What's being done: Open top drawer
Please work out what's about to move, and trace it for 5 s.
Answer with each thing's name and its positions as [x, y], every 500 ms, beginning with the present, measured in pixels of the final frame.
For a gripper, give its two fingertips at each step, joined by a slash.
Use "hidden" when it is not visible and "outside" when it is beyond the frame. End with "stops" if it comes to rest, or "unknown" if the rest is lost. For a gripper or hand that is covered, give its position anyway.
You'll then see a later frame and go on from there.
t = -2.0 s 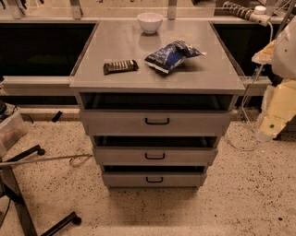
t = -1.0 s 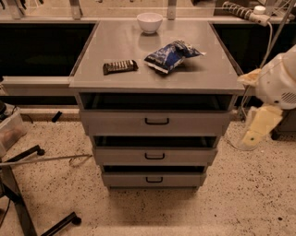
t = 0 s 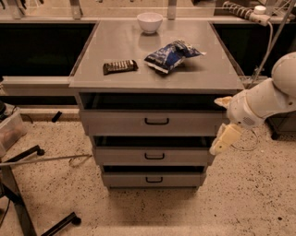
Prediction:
grey drawer with black handle: [155, 96] [155, 96] [155, 96] [155, 96] [155, 96] [155, 96] [155, 96] [156, 97] [156, 101] stops
robot gripper with yellow fingers: [215, 101]/[212, 153] [209, 110]/[202, 159] [206, 114]/[195, 160] [203, 112]/[190, 157] [197, 105]/[185, 151] [190, 103]/[179, 149] [186, 101]/[177, 147] [184, 103]/[179, 147] [182, 111]/[184, 154] [182, 111]/[184, 154] [182, 114]/[184, 158]

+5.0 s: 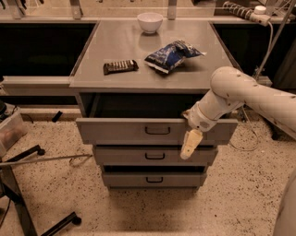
grey drawer with black handle: [156, 103] [156, 106] [157, 114] [157, 118] [157, 128] [157, 129] [158, 132] [158, 136] stops
robot gripper with yellow fingers: [182, 114]/[184, 158] [183, 117]/[186, 162] [185, 129]/[189, 175] [185, 133]/[190, 181] [188, 144]/[192, 197] [187, 146]/[192, 200] [185, 153]/[192, 208] [187, 164]/[197, 226] [183, 150]/[192, 211] [180, 141]/[190, 199] [185, 153]/[195, 207]

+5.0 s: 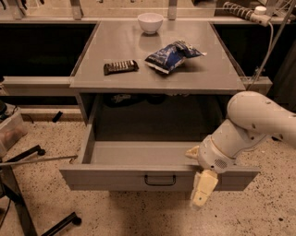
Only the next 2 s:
grey drawer with black handle: [158, 136] [158, 140] [159, 147] [159, 149] [159, 150]
robot gripper with yellow fingers: [185, 153]/[195, 207] [193, 165]/[202, 226] [198, 177]/[209, 234] [197, 179]/[208, 234] [195, 181]/[207, 234]

